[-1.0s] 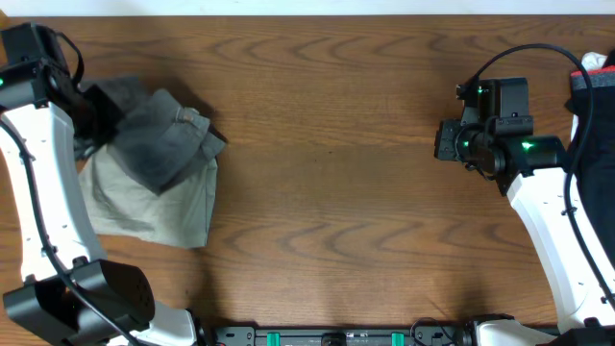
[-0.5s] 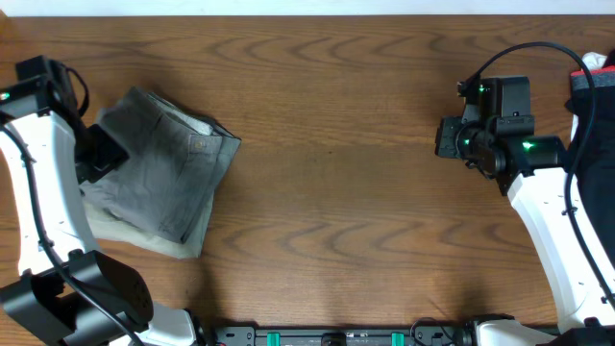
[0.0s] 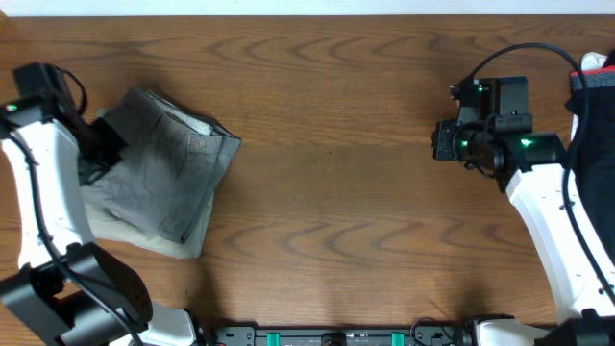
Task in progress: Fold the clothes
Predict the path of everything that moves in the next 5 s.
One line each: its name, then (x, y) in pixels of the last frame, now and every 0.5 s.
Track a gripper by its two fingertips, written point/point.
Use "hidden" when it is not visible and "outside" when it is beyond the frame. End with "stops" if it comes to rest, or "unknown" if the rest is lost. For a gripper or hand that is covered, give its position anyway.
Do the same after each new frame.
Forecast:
folded gray shorts: (160, 164) (154, 147) (157, 123) stops
folded khaki garment: (143, 197) (141, 182) (149, 157) (151, 153) stops
robot's left gripper: (120, 167)/(122, 165) (165, 189)/(165, 188) (175, 145)/(176, 145) (157, 114)/(172, 104) (88, 119)/(148, 102) (83, 134)/(142, 114) stops
robot's right gripper: (432, 136)/(437, 136) (429, 138)/(434, 139) (429, 136)/(433, 137) (426, 131)/(440, 131) (468, 101)/(528, 94) (469, 134)/(532, 128) (468, 137)/(531, 130) (468, 158)/(532, 150) (455, 179)/(515, 171) (446, 187)/(503, 179) (433, 198)/(485, 188)

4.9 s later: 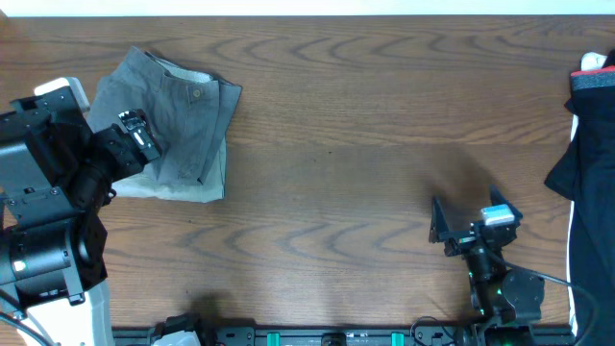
robot's left gripper: (85, 133)/(143, 113) (85, 133)/(143, 113) (92, 155)/(151, 135) (106, 164)/(165, 151) (124, 188)/(183, 181) (144, 192)/(198, 187) (156, 197)/(206, 192) stops

